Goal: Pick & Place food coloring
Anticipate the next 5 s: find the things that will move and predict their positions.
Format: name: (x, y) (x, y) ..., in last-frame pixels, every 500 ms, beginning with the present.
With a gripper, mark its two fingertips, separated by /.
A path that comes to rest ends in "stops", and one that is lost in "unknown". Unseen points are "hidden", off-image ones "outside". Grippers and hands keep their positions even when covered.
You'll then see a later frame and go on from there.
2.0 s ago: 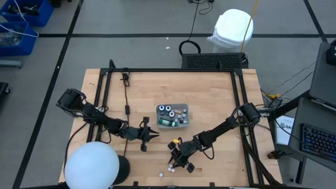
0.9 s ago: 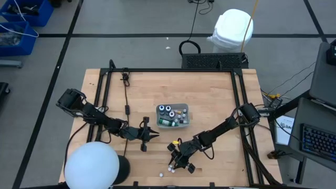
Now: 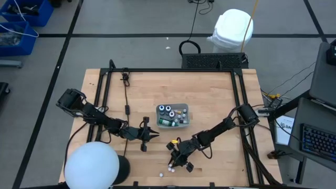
purple food coloring bottle: (171, 165) (170, 152) (179, 119) (179, 110) stops
robot's right gripper: (170, 167)/(168, 165) (168, 155)/(167, 153) (179, 120)/(179, 118) (178, 111)/(178, 109) (177, 110)/(178, 108) (178, 110)/(178, 108) (178, 110)/(178, 108) (179, 111)/(179, 108) (179, 111)/(179, 109) (180, 112)/(181, 108) (181, 108)/(182, 104)

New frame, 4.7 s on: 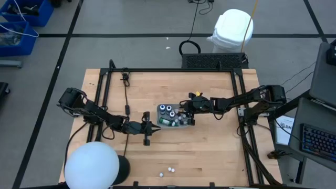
robot's left gripper: (161, 128)/(161, 129) (161, 128)/(161, 129) (161, 128)/(161, 129) (162, 130)/(162, 132) (165, 143)/(165, 145) (164, 162)/(164, 163) (166, 158)/(166, 158) (170, 170)/(169, 173) (163, 169)/(159, 179) (166, 172)/(162, 181) (165, 173)/(161, 182)
robot's right gripper: (180, 112)/(180, 108) (188, 112)/(188, 111) (199, 121)/(199, 121) (204, 115)/(204, 115) stops

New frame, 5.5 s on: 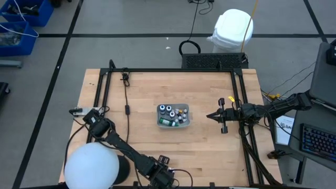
robot's left gripper: (164, 173)/(161, 181) (163, 174)/(161, 179) (162, 175)/(161, 177) (164, 172)/(163, 173) (175, 150)/(174, 152) (187, 120)/(186, 122) (187, 112)/(186, 114) (184, 113)/(183, 114) (183, 113)/(182, 115) (185, 109)/(184, 113) (173, 112)/(173, 113)

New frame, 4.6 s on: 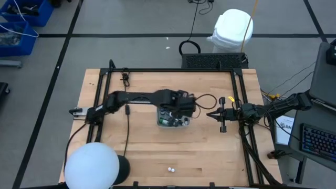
robot's left gripper: (183, 107)/(182, 112) (171, 118)/(171, 118) (161, 120)/(161, 120) (153, 125)/(153, 125) (151, 128)/(151, 128) (144, 126)/(144, 126) (144, 125)/(144, 125) (142, 123)/(142, 124) stops
robot's right gripper: (206, 115)/(206, 115) (206, 115)/(206, 115) (206, 115)/(206, 115) (206, 115)/(206, 115) (206, 115)/(206, 115) (206, 115)/(206, 115) (206, 115)/(206, 115) (205, 115)/(205, 115) (205, 116)/(205, 116) (204, 121)/(204, 121) (201, 123)/(201, 123)

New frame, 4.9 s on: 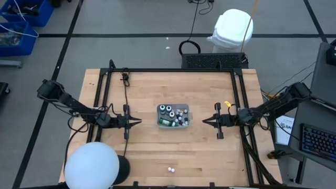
red food coloring bottle: (173, 170) (173, 170) (173, 170) (173, 170) (173, 170) (173, 170) (173, 170) (173, 170) (177, 156) (182, 139) (183, 119)
robot's right gripper: (202, 121)/(202, 121) (188, 138)/(188, 138) (178, 159)/(178, 159) (173, 173)/(174, 166) (173, 175)/(173, 166) (172, 174)/(173, 164) (172, 173)/(173, 165) (172, 171)/(172, 168) (172, 172)/(172, 170) (179, 149)/(180, 147) (182, 118)/(183, 117)

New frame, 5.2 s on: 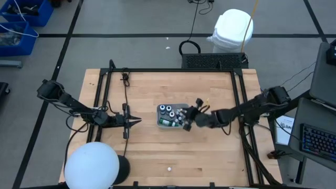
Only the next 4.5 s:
robot's left gripper: (142, 119)/(142, 121) (142, 118)/(143, 120) (143, 114)/(143, 116) (143, 114)/(143, 116) (143, 114)/(143, 116) (143, 114)/(143, 116) (143, 119)/(143, 121) (160, 138)/(160, 138) (175, 157)/(174, 158) (171, 165)/(167, 172)
robot's right gripper: (180, 111)/(181, 110) (180, 105)/(181, 104) (181, 107)/(182, 106) (183, 107)/(183, 106) (183, 106)/(183, 105) (182, 105)/(184, 103) (185, 111)/(185, 110) (200, 117)/(200, 117) (201, 119)/(201, 119) (201, 124)/(201, 124)

